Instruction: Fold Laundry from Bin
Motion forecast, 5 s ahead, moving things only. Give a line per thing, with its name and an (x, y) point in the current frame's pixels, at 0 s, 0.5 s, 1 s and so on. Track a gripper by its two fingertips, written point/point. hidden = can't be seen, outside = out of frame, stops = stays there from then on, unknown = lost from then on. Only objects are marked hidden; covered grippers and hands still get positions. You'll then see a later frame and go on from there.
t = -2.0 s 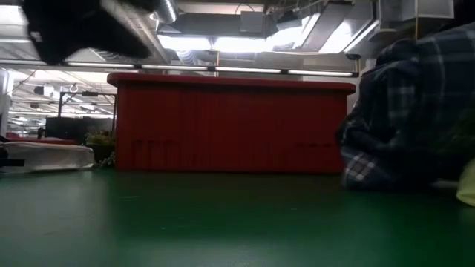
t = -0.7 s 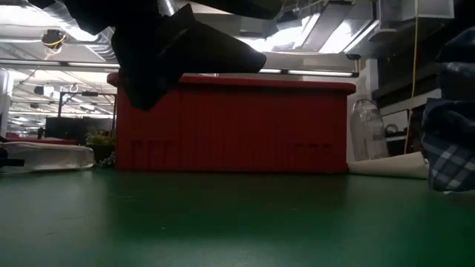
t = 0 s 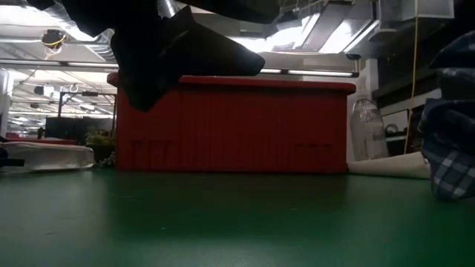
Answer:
blue plaid garment: (456, 132) (454, 140) (445, 139) (387, 116) (351, 105) (349, 108) (347, 133) (347, 126) (347, 119) (348, 115) (349, 112)
black garment: hidden hidden hidden (397, 172) (390, 169) (386, 168) (387, 181) (387, 179) (386, 172) (386, 169) (386, 166)
yellow garment: hidden hidden hidden (404, 195) (354, 196) (350, 196) (350, 200) (350, 200) (350, 198) stops
left gripper: (263, 65)/(278, 13) (262, 67)/(277, 16) (262, 59)/(276, 9) outside outside outside (306, 108)/(286, 90) (286, 119)/(275, 100) outside outside (256, 145)/(267, 130)
right gripper: outside outside outside (393, 96)/(419, 100) outside outside (442, 104)/(468, 108) outside outside outside (386, 133)/(412, 137)

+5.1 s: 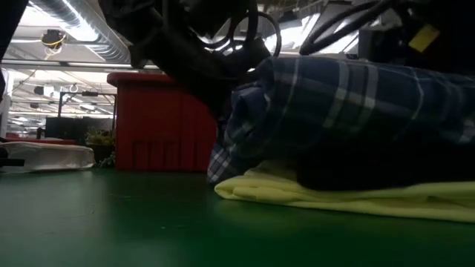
blue plaid garment: (349, 111) (348, 112) (347, 113) (346, 135) (369, 142) (376, 138) stops
black garment: (386, 165) (385, 167) (384, 168) (386, 176) (398, 170) (395, 166) stops
yellow garment: (350, 195) (350, 195) (350, 195) (351, 199) (378, 187) (385, 182) stops
left gripper: (256, 145)/(267, 130) (267, 102)/(274, 87) (250, 53)/(256, 44) (240, 40)/(247, 31) (240, 40)/(247, 32) outside outside outside outside outside outside
right gripper: (386, 133)/(412, 137) (386, 94)/(412, 96) (339, 55)/(362, 54) (326, 109)/(347, 111) (332, 126)/(359, 132) (321, 92)/(345, 101) outside outside (286, 100)/(295, 100) (282, 121)/(297, 121) (281, 135)/(292, 135)

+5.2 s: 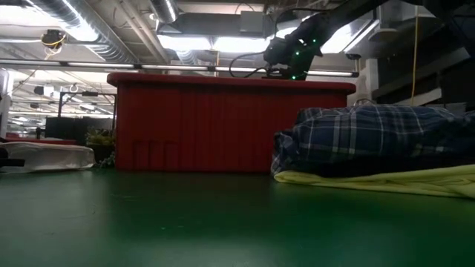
grey-green trousers: hidden hidden (240, 99) (234, 74) (243, 70) (253, 66) (257, 61) (255, 57) (237, 49) (209, 37) (210, 53)
left gripper: outside outside outside outside outside outside (194, 16)/(204, 9) (209, 16)/(217, 9) outside outside outside
right gripper: (281, 141)/(289, 141) (268, 113)/(273, 114) (247, 71)/(252, 73) outside outside outside outside outside outside outside outside

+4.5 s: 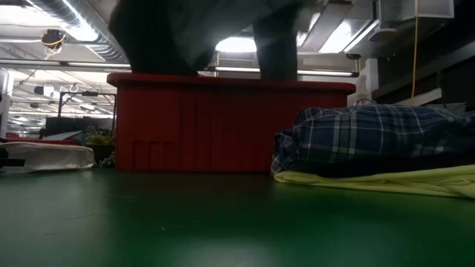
grey-green trousers: (209, 37) (210, 53) (213, 76) (213, 82) stops
right gripper: outside outside outside (256, 60)/(267, 61) (256, 63)/(266, 64) (261, 36)/(270, 34) outside outside outside outside outside

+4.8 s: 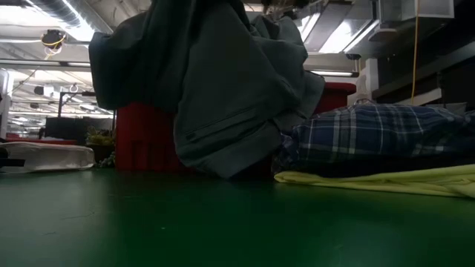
grey-green trousers: (214, 84) (214, 84) (214, 84) (214, 84) (215, 83) (215, 82) (215, 81) (214, 71) (216, 52) (224, 44) (271, 47)
right gripper: outside outside (215, 133)/(239, 145) (220, 150)/(246, 157) (224, 166)/(252, 169) (233, 176)/(257, 176) (248, 175)/(260, 175) (263, 158)/(269, 158) (282, 55)/(288, 55) outside outside

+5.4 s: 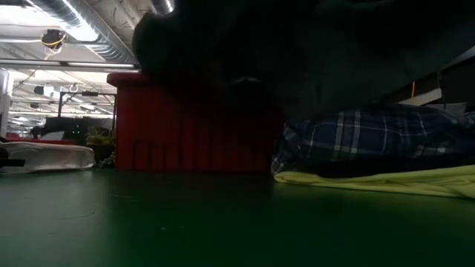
grey-green trousers: (306, 49) (312, 61) (315, 85) (312, 141) (310, 141) (310, 141) (310, 141) (310, 142) (315, 137) (324, 128) (330, 125)
right gripper: outside outside outside outside outside outside (342, 43)/(365, 39) (345, 58)/(369, 56) outside outside outside

